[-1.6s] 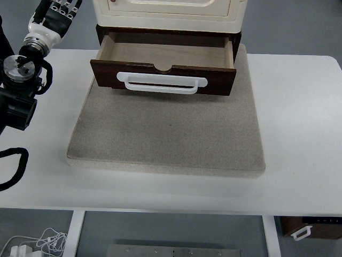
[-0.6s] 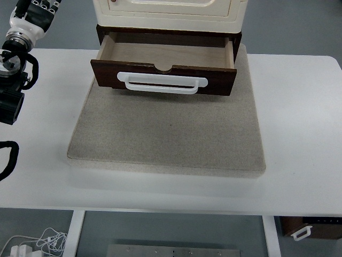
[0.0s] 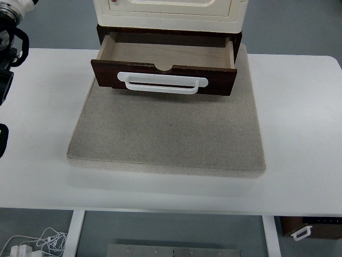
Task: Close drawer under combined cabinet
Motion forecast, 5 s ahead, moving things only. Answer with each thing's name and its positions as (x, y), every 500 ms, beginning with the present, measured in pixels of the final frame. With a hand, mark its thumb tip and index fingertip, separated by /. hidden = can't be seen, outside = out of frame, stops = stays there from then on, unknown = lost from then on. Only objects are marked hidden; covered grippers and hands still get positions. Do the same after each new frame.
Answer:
black and white robot hand: outside outside outside outside (210, 124)/(255, 74) (183, 155)/(222, 121) (158, 157)/(194, 131) (150, 146)/(184, 123) (150, 137)/(182, 114) (149, 128)/(178, 104) (143, 115)/(170, 90)

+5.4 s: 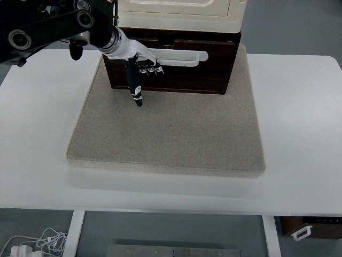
black and white robot hand: (140, 105)/(164, 79) (136, 100)/(160, 74) (135, 99)/(158, 73) (134, 97)/(156, 71) (147, 95)/(171, 64) (203, 50)/(232, 18) outside outside outside outside outside

